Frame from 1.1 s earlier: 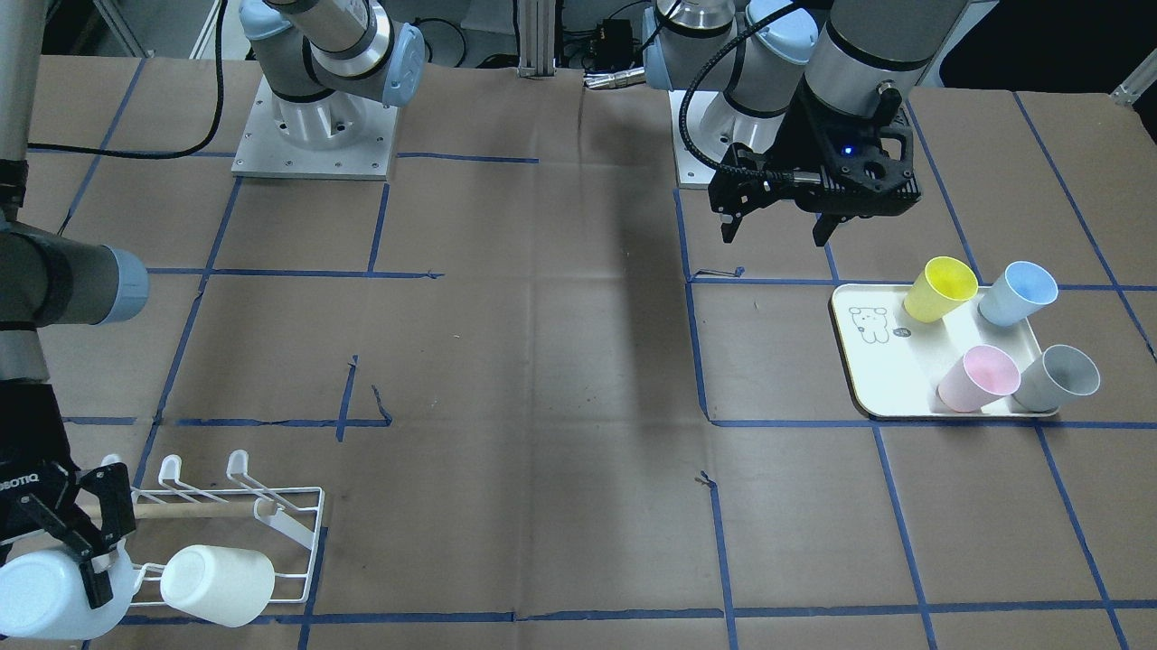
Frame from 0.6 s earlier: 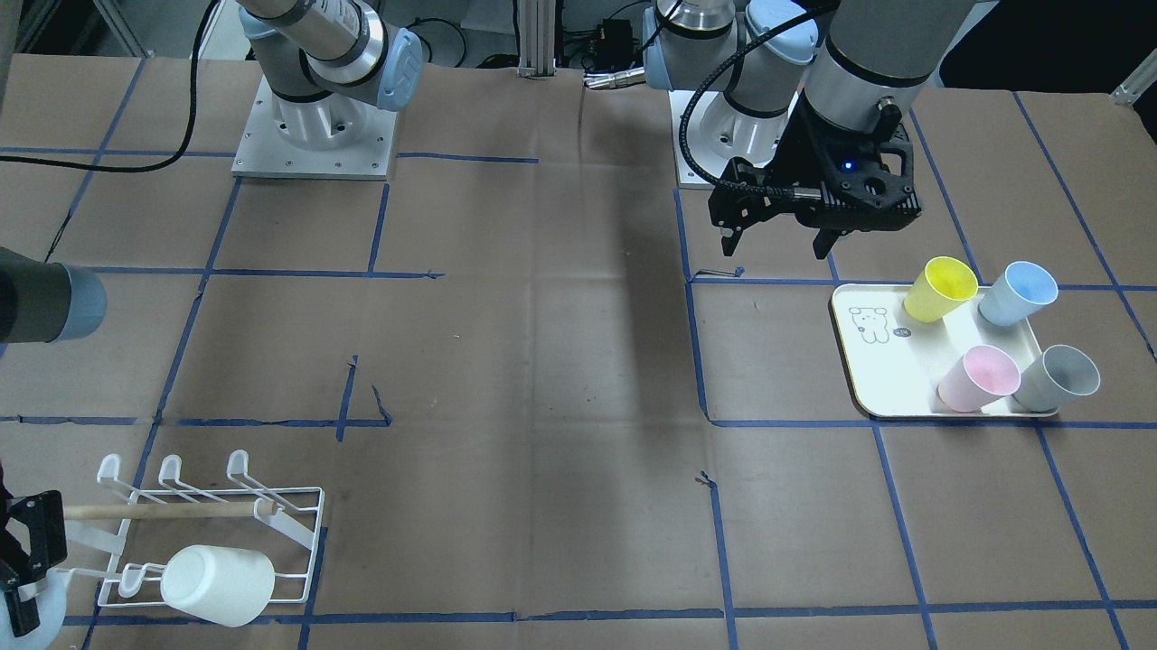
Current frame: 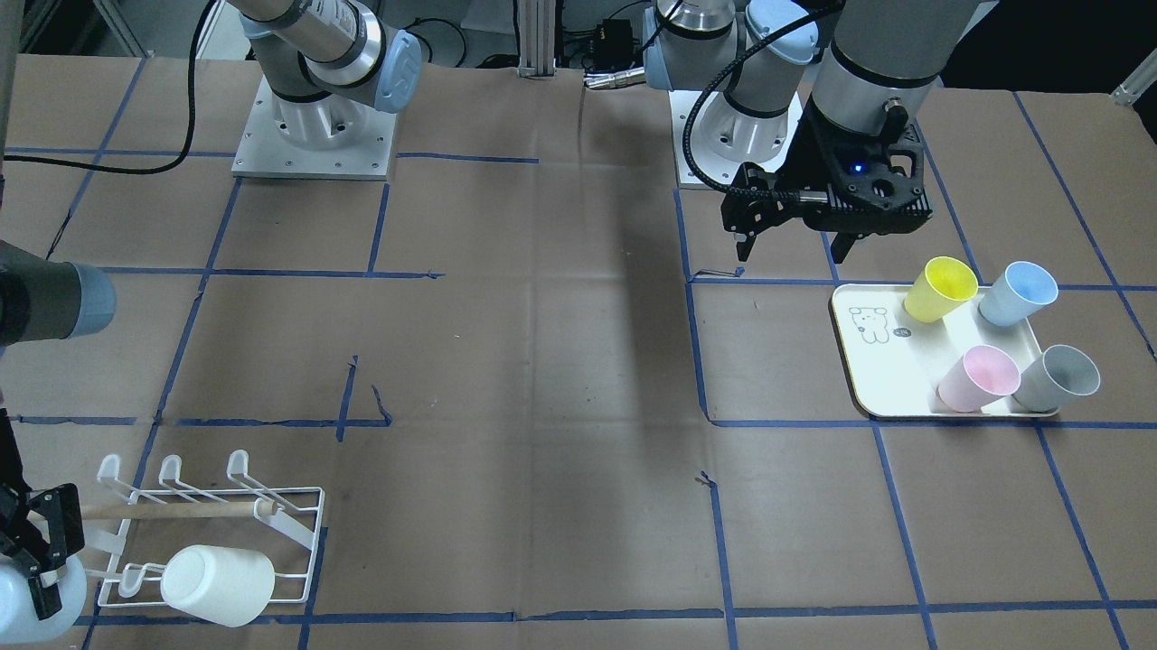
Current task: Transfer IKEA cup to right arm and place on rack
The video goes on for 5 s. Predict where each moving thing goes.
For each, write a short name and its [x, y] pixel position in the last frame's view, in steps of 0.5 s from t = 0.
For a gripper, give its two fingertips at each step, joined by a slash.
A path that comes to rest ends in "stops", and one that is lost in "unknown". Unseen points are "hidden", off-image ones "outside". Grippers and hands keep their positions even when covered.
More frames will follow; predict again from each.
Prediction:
pale blue cup: [31, 601] [52, 597] [73, 592] [90, 589] stops
robot's right gripper: [42, 619]/outside [62, 605]/outside [77, 587]/outside [38, 577]/outside [64, 541]/outside [210, 416]/[109, 429] [288, 267]/[194, 271] [323, 236]/[228, 237] stops

